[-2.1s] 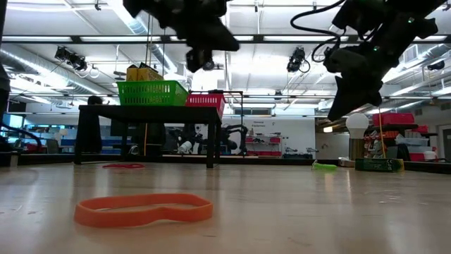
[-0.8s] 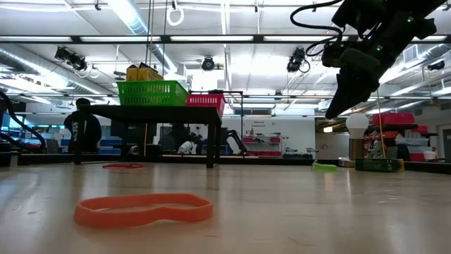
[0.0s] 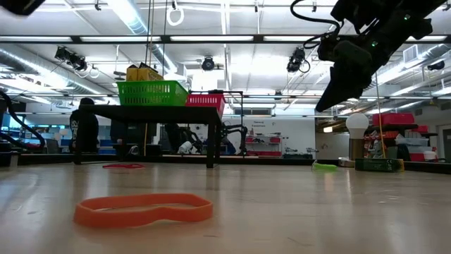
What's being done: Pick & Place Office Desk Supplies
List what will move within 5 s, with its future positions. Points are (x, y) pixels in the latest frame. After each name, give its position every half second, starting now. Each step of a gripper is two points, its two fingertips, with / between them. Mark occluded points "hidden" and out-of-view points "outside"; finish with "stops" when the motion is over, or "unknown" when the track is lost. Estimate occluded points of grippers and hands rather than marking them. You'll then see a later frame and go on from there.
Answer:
purple rubber band: hidden hidden hidden (164, 7) (164, 27) (164, 47) hidden hidden hidden hidden hidden
robot's left gripper: outside outside outside (168, 13)/(168, 13) (192, 14)/(192, 13) (169, 42)/(169, 42) (143, 80)/(144, 80) (135, 98)/(137, 98) (135, 89)/(143, 86) (165, 44)/(165, 44) (206, 28)/(206, 27)
robot's right gripper: (317, 110)/(317, 110) (316, 110)/(317, 110) (315, 109)/(315, 109) (315, 109)/(315, 109) (315, 109)/(315, 109) (304, 98)/(304, 98) (303, 97)/(303, 98) (303, 97)/(303, 98) (303, 97)/(303, 98) (303, 96)/(303, 96) (312, 105)/(313, 105)

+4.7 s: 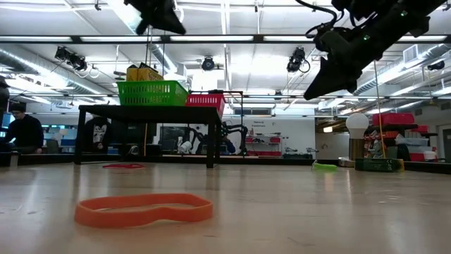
large tan rubber band: hidden hidden hidden hidden hidden hidden hidden (447, 127) (356, 85) (277, 56) (264, 43)
robot's left gripper: (184, 34)/(184, 34) (220, 26)/(220, 26) (215, 48)/(215, 47) (215, 50)/(215, 49) (215, 50)/(215, 50) (215, 49)/(215, 49) (216, 51)/(216, 51) (215, 55)/(216, 50) (215, 55)/(216, 50) (225, 34)/(228, 23) (247, 37)/(250, 20)
robot's right gripper: (304, 97)/(304, 98) (327, 115)/(327, 115) (430, 120)/(429, 120) outside outside outside outside outside (356, 61)/(356, 61) (282, 24)/(282, 24) (259, 7)/(259, 7)

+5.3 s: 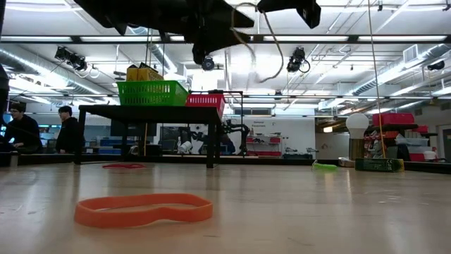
large tan rubber band: (257, 42) (259, 46) (261, 49) (259, 49) (256, 51) (254, 51) (245, 51) (249, 52) (249, 50) (240, 47) (204, 45)
robot's left gripper: (250, 37)/(253, 23) (241, 43)/(244, 29) (238, 37)/(239, 21) (237, 33)/(237, 16) (237, 34)/(236, 18) (235, 38)/(235, 25) (235, 44)/(235, 29) (232, 29)/(229, 8) (233, 38)/(233, 24) (232, 32)/(232, 30) (211, 12)/(211, 12)
robot's right gripper: (260, 8)/(260, 8) (260, 9)/(260, 9) (262, 11)/(262, 11) (262, 11)/(262, 11) (262, 11)/(262, 11) (258, 11)/(258, 11) (258, 12)/(258, 12) (258, 13)/(258, 13) (255, 11)/(255, 11) (253, 8)/(254, 10) (256, 14)/(257, 20)

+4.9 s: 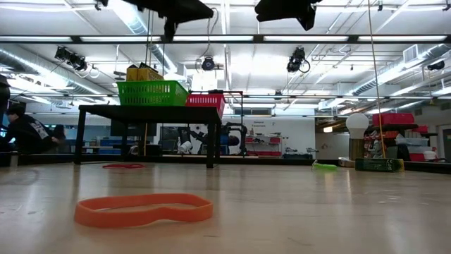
large tan rubber band: (205, 41) (201, 61) (197, 81) (192, 90) (190, 91) (190, 91) (190, 92) (191, 92) (195, 94) hidden hidden
robot's left gripper: (213, 17)/(214, 16) (199, 28)/(199, 28) (201, 78)/(201, 78) (193, 85)/(199, 81) (205, 54)/(209, 49) (198, 67)/(198, 67) (189, 89)/(189, 89) (192, 88)/(192, 88) (196, 89)/(197, 89) (206, 93)/(208, 92) (204, 87)/(209, 83)
robot's right gripper: (256, 12)/(258, 19) (256, 19)/(256, 20) (256, 16)/(256, 17) (255, 17)/(255, 18) (266, 32)/(266, 32) (275, 38)/(275, 38) (272, 35)/(272, 35) (272, 35)/(272, 35) (272, 35)/(272, 35) (272, 35)/(272, 35) (280, 44)/(280, 44)

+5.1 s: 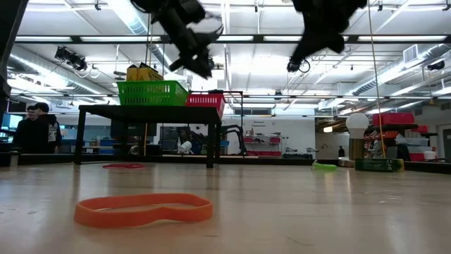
red rubber band: (123, 167) (123, 167) (123, 167) (123, 167) (123, 167) (123, 167) (128, 156) (134, 142) (151, 128) (175, 112) (199, 97)
robot's left gripper: (207, 80)/(211, 78) (250, 40)/(250, 40) (273, 42)/(273, 41) (248, 72)/(248, 72) (153, 112)/(153, 112) (112, 141)/(117, 138) (104, 159)/(118, 159) (120, 160)/(121, 160) (180, 53)/(180, 52) (197, 52)/(197, 52) (198, 92)/(200, 90)
robot's right gripper: (292, 60)/(292, 60) (327, 94)/(327, 94) (336, 100)/(336, 100) (332, 102)/(333, 102) (318, 91)/(318, 91) (310, 91)/(310, 91) (303, 91)/(303, 91) stops

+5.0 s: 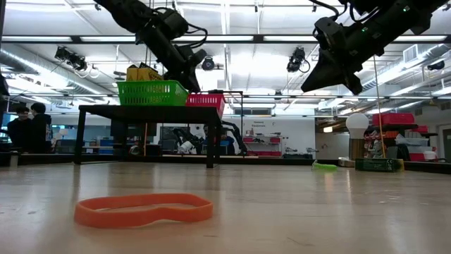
green and yellow crayon box: (379, 165) (379, 165) (379, 165) (379, 165) (379, 165) (379, 165) (374, 165) (357, 165) (341, 165) (335, 162) (327, 155)
robot's left gripper: (198, 92)/(200, 90) (196, 78)/(203, 74) (217, 65)/(218, 65) (231, 11)/(231, 11) (203, 2)/(203, 1) outside (199, 0)/outside (199, 2)/(199, 2) (199, 4)/(199, 3) (199, 4)/(199, 4) (195, 7)/(195, 6)
robot's right gripper: (301, 89)/(302, 90) (302, 89)/(302, 90) (325, 95)/(325, 96) (374, 122)/(374, 122) (382, 136)/(388, 138) (388, 142)/(392, 142) (396, 157)/(397, 157) (371, 161)/(371, 161) (354, 152)/(365, 156) (350, 162)/(352, 164) (341, 142)/(341, 142)

